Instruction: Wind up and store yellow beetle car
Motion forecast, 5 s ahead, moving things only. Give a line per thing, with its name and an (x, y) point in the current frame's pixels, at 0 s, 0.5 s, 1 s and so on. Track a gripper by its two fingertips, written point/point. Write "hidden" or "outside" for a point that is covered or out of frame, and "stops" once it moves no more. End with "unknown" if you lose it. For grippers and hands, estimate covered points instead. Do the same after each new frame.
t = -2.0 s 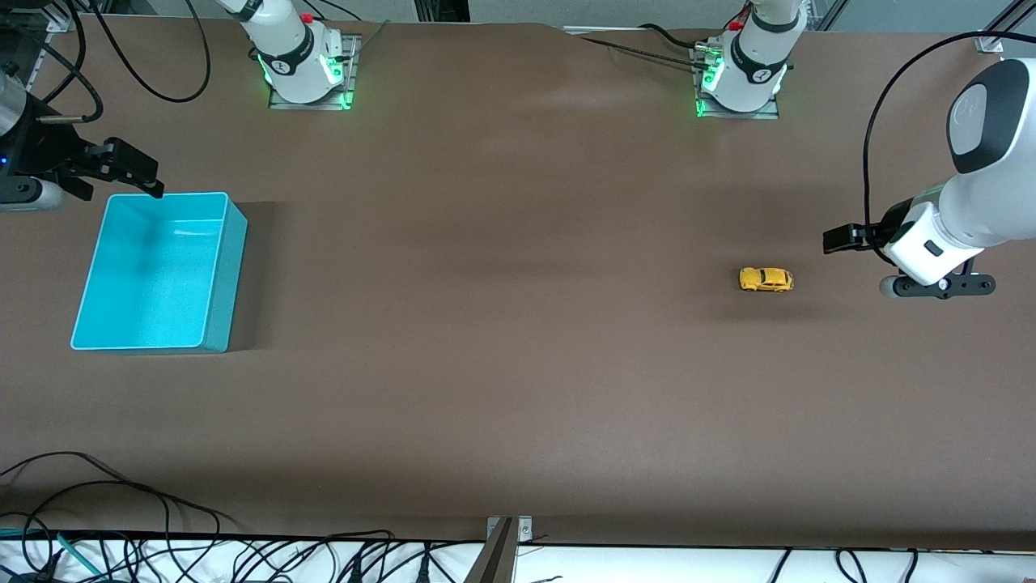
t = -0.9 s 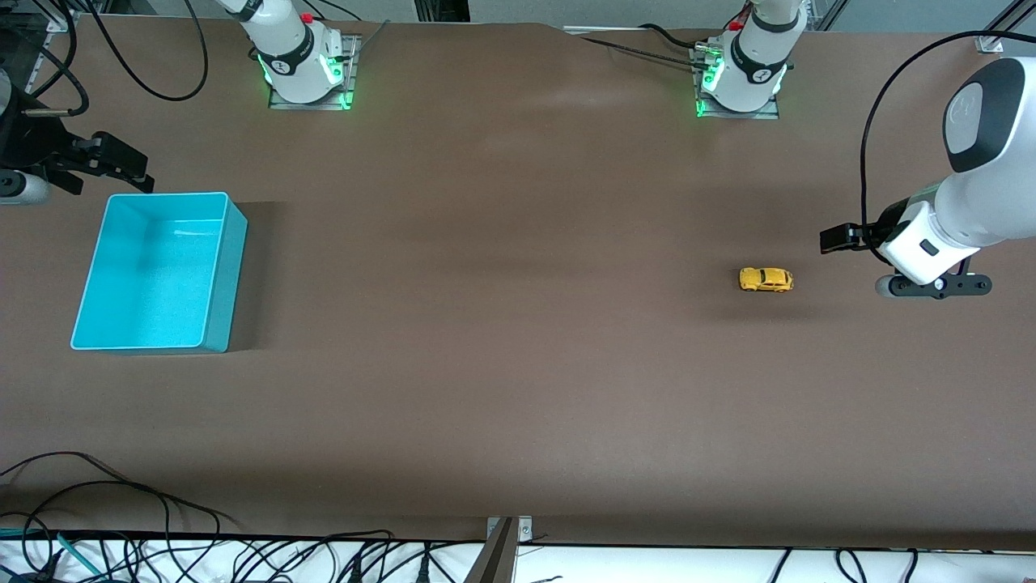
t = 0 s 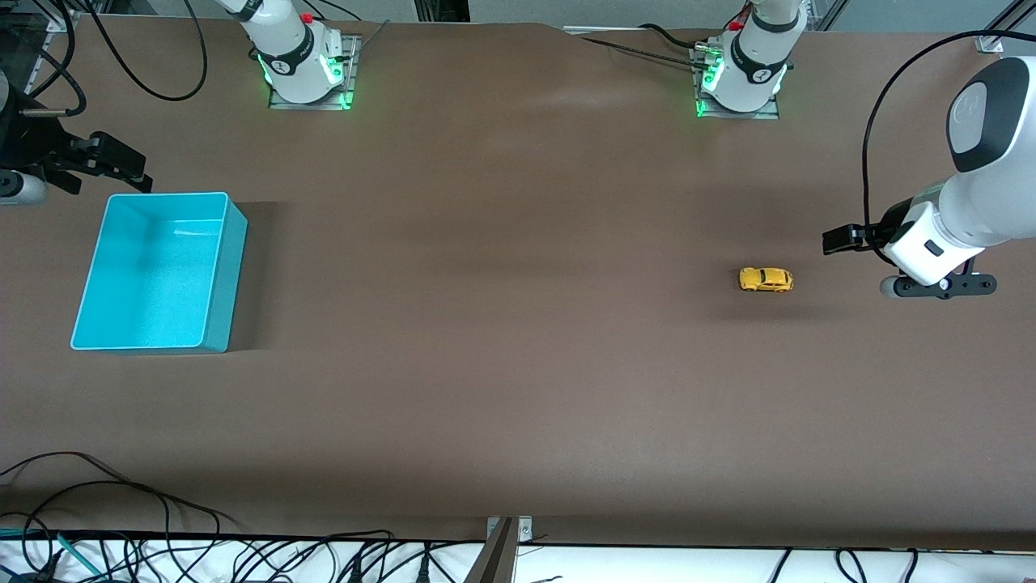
robot's left gripper: (827, 248)/(882, 246) (826, 250)/(881, 244) (825, 251)/(879, 244) (825, 252)/(879, 243) (816, 255)/(866, 240) (815, 259)/(862, 238) (806, 281)/(838, 244) (790, 288)/(801, 244) (777, 288)/(778, 246) (775, 290)/(773, 250) (771, 292)/(768, 253)

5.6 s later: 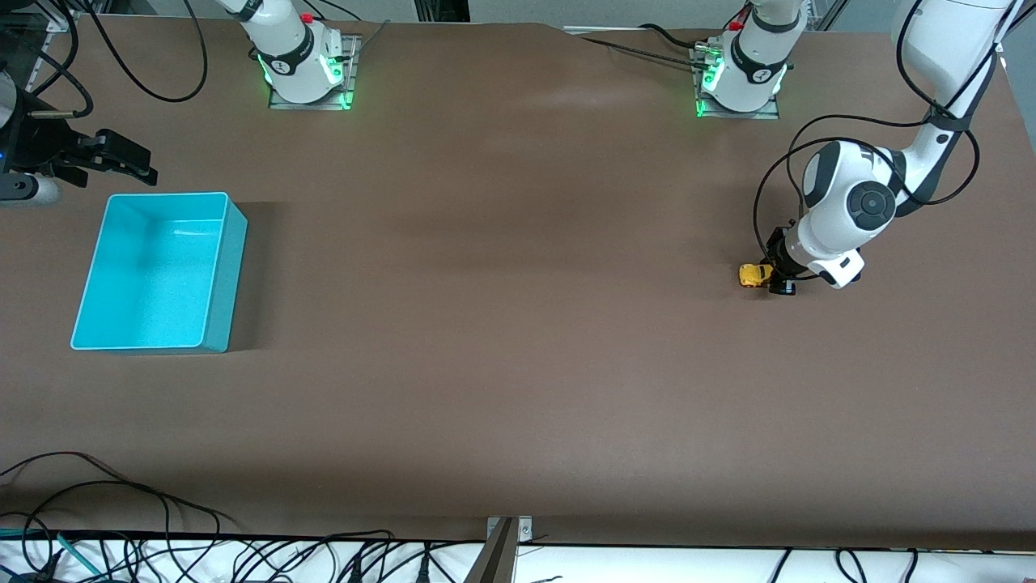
yellow beetle toy car: (766, 275) (742, 285) (703, 281) (696, 283) (724, 286) (758, 289) (787, 291) (789, 291) (727, 288) (547, 276) (368, 256)
robot's left gripper: (764, 285)/(763, 265) (752, 294)/(750, 276) (691, 284)/(690, 266) (690, 291)/(688, 273) (721, 295)/(719, 277) (759, 299)/(758, 280) (790, 301)/(789, 282) (796, 301)/(794, 282) (801, 316)/(798, 279) (803, 326)/(800, 286) (815, 331)/(828, 289)

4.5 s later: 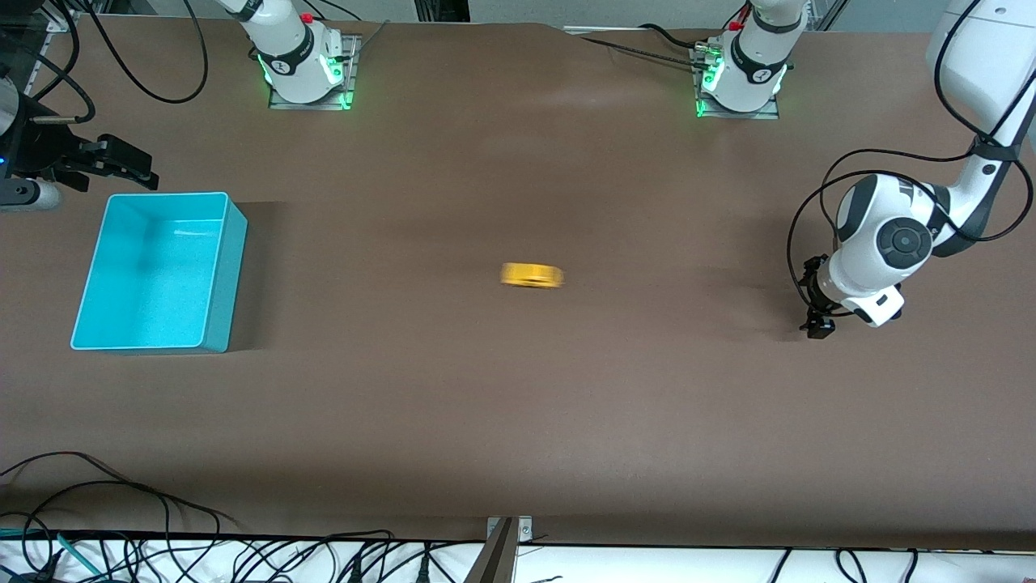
yellow beetle toy car: (531, 275) (352, 254) (282, 247) stops
robot's left gripper: (802, 328)/(800, 287) (817, 331)/(832, 288) (817, 325)/(848, 291) (815, 320)/(852, 291) (814, 317)/(852, 288) (813, 317)/(851, 288) (809, 315)/(847, 287) stops
robot's right gripper: (92, 185)/(155, 183) (93, 187)/(157, 185) (100, 193)/(163, 190) (120, 223)/(181, 220) (175, 261)/(229, 245) (208, 274)/(241, 239) (254, 272)/(276, 232) (248, 270)/(261, 230) (269, 265)/(278, 228) (281, 260)/(287, 223) (279, 262)/(284, 225)

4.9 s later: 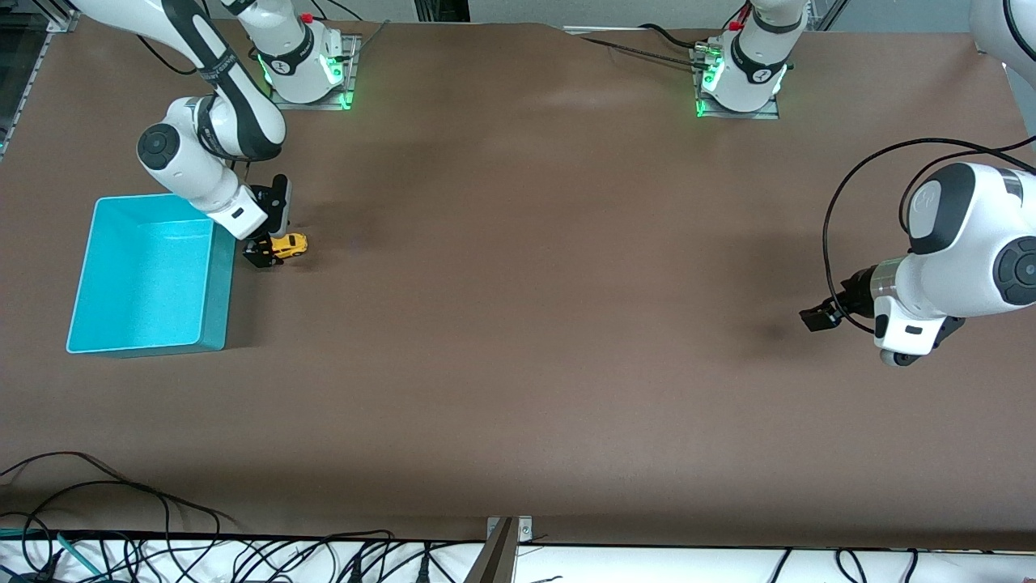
yellow beetle toy car: (282, 248) (280, 246) (273, 244) (245, 238) (206, 238) (160, 251) (153, 255) (168, 258) stops
robot's left gripper: (804, 315)/(842, 287) (804, 315)/(842, 287) (818, 294)/(865, 277) (853, 265)/(910, 258) (870, 264)/(928, 257) (870, 268)/(928, 262) (865, 270)/(923, 263) (861, 269)/(918, 263) stops
robot's right gripper: (279, 262)/(284, 225) (281, 255)/(284, 237) (272, 253)/(274, 234) (243, 248)/(244, 227) (201, 251)/(202, 228) (155, 263)/(155, 242) (155, 266)/(155, 245) (171, 267)/(170, 247) (165, 272)/(163, 235) (144, 280)/(147, 238) (136, 275)/(152, 228)

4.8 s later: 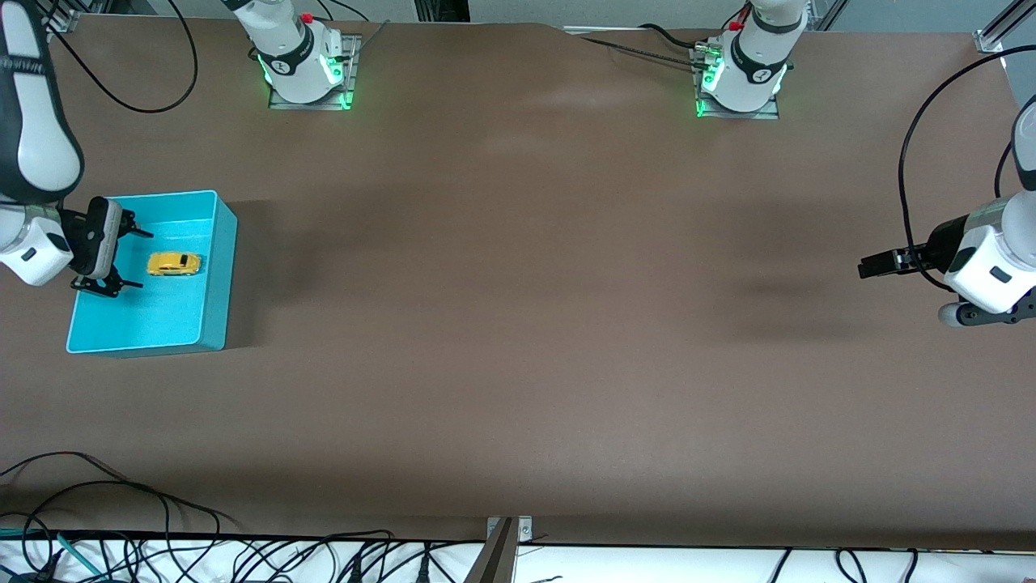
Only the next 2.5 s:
robot's right gripper: (141, 283)/(150, 237) (129, 248)/(161, 203) (132, 209)/(184, 178) (126, 170)/(188, 149) (110, 165)/(173, 149) (112, 185)/(175, 172)

